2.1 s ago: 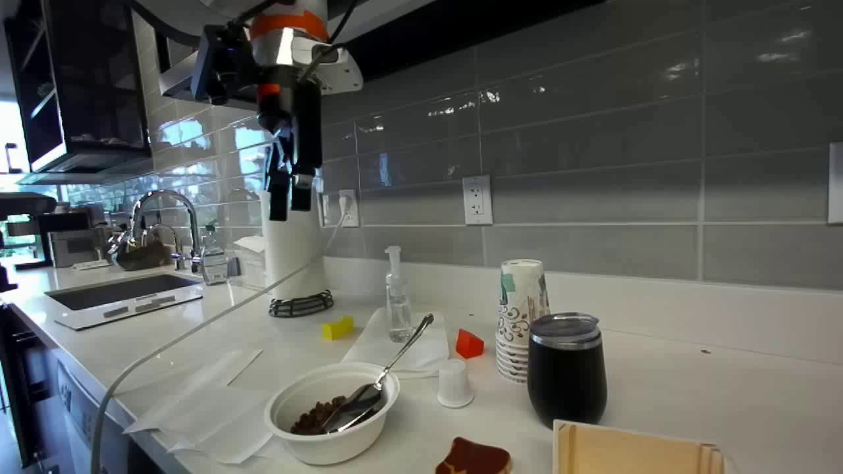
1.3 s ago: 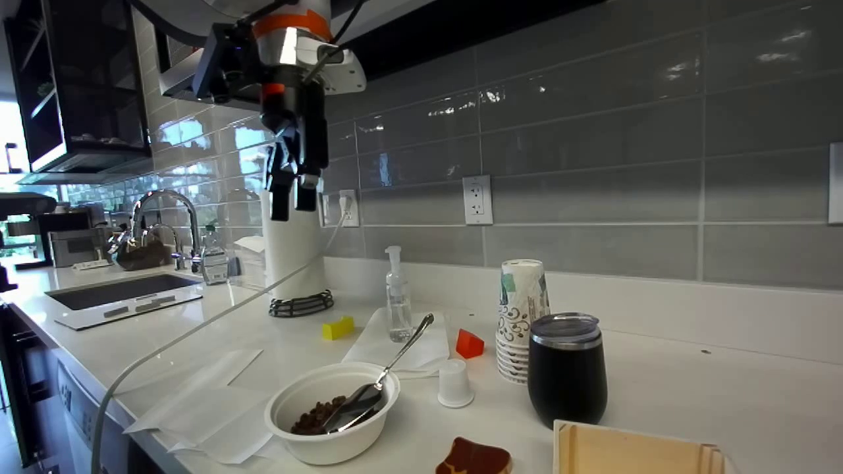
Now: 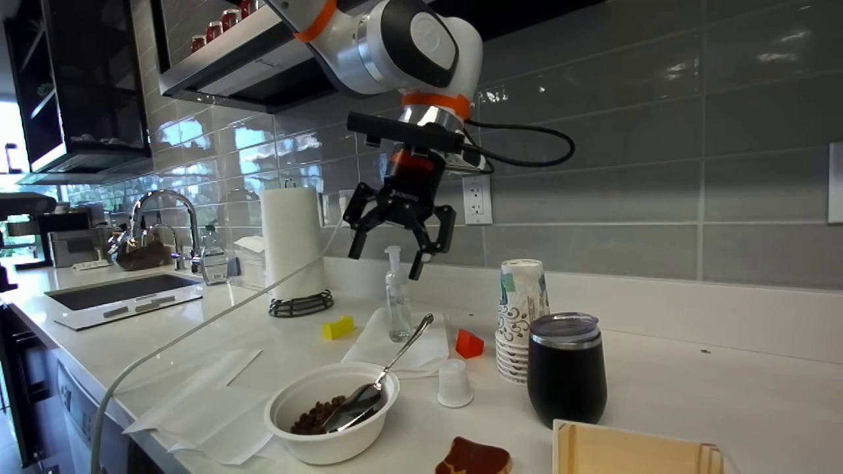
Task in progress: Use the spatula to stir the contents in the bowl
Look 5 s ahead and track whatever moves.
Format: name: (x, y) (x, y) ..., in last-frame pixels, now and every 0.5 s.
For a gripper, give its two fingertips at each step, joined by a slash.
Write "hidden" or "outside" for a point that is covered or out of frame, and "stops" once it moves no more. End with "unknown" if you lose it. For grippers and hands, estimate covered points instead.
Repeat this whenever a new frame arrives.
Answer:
gripper: (411, 279)/(355, 259) (421, 310)/(369, 276) (420, 323)/(373, 286) (425, 333)/(381, 294) (424, 340)/(381, 300) (421, 344)/(379, 304) (417, 342)/(388, 313) (406, 336)/(401, 331) (408, 337)/(401, 330) (428, 348)/(395, 318) (430, 346)/(387, 308)

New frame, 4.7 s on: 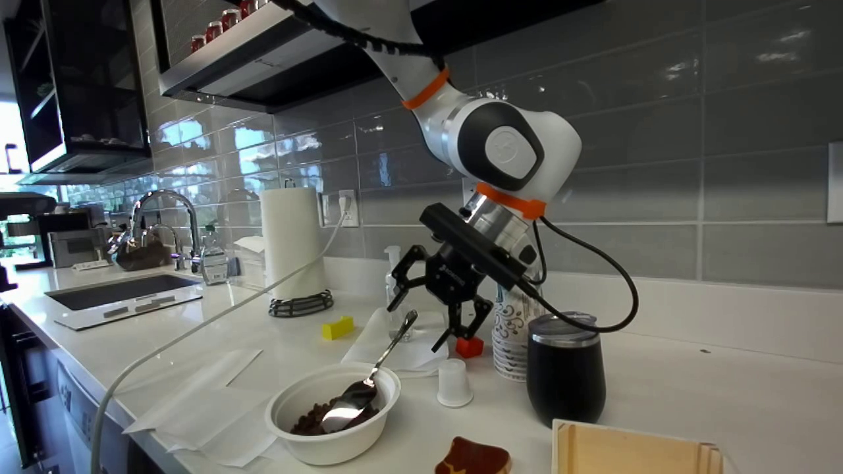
metal spatula: (365, 383) (365, 383) (365, 383) (358, 384) (352, 384) (349, 384) (353, 386) (354, 381) (354, 375) (338, 369) (331, 361)
white bowl of brown cereal: (332, 413) (332, 413) (332, 413) (328, 414) (324, 415) (323, 415) (323, 415) (318, 412) (319, 412) (313, 411) (311, 411)
gripper: (432, 348)/(392, 311) (429, 347)/(387, 308) (426, 346)/(383, 308) (416, 345)/(384, 317) (400, 337)/(393, 331) (397, 335)/(395, 334) (397, 339)/(395, 337) (393, 326)/(391, 325) (390, 309)/(387, 308) (370, 302)/(367, 302) (362, 285)/(360, 285)

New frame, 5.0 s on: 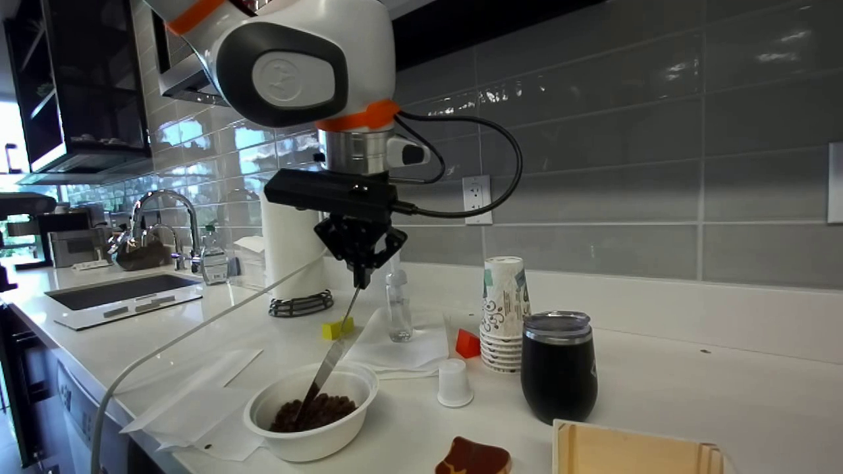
metal spatula: (331, 361) (359, 351) (387, 342) (378, 347) (354, 352) (376, 337) (399, 338) (384, 348) (362, 347) (352, 340) (367, 331)
white bowl of brown cereal: (311, 411) (327, 399) (344, 387) (355, 383) (365, 394) (365, 394) (365, 394) (361, 395) (353, 396) stops
gripper: (362, 285)/(360, 285) (390, 262)/(388, 262) (412, 263)/(409, 263) (392, 279)/(389, 279) (376, 278)/(373, 278) (391, 260)/(389, 261) (407, 257)/(405, 258) (392, 278)/(390, 278) (366, 281)/(364, 281) (369, 266)/(366, 266) (385, 254)/(382, 254)

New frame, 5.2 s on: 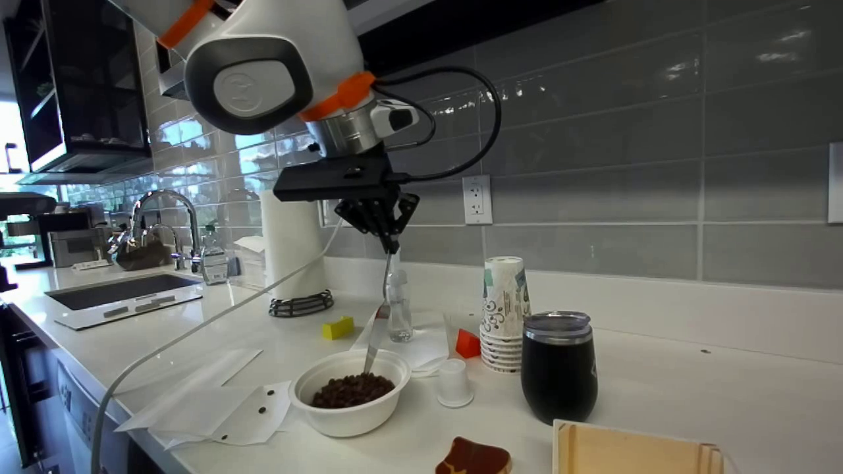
metal spatula: (377, 328) (396, 335) (383, 346) (376, 341) (369, 336) (367, 333) (385, 340) (348, 351) (324, 346) (321, 339) (334, 340)
white bowl of brown cereal: (349, 392) (350, 383) (350, 382) (346, 383) (341, 385) (338, 385) (342, 382) (326, 387) stops
gripper: (393, 251)/(391, 251) (407, 261)/(405, 261) (395, 274)/(393, 274) (366, 282)/(364, 282) (363, 270)/(361, 270) (379, 259)/(377, 259) (390, 266)/(388, 266) (362, 283)/(360, 283) (352, 275)/(350, 275) (352, 270)/(350, 270) (371, 272)/(369, 271)

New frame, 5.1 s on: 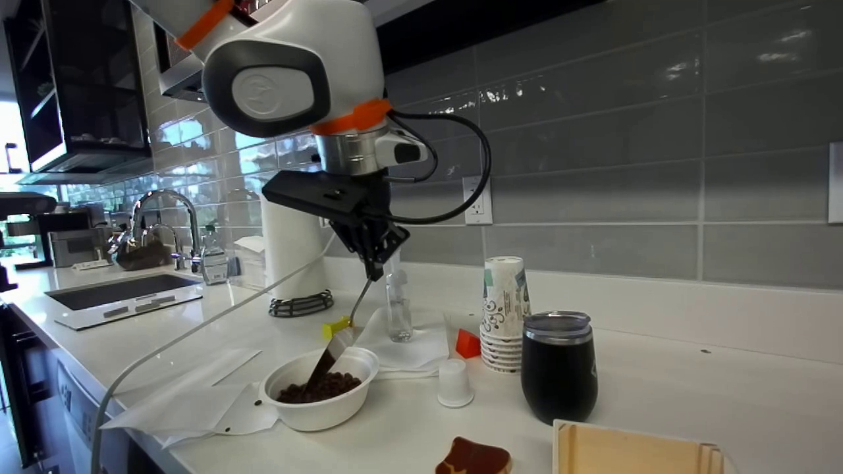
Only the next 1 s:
gripper: (376, 277)/(374, 277) (385, 293)/(383, 292) (396, 299)/(395, 298)

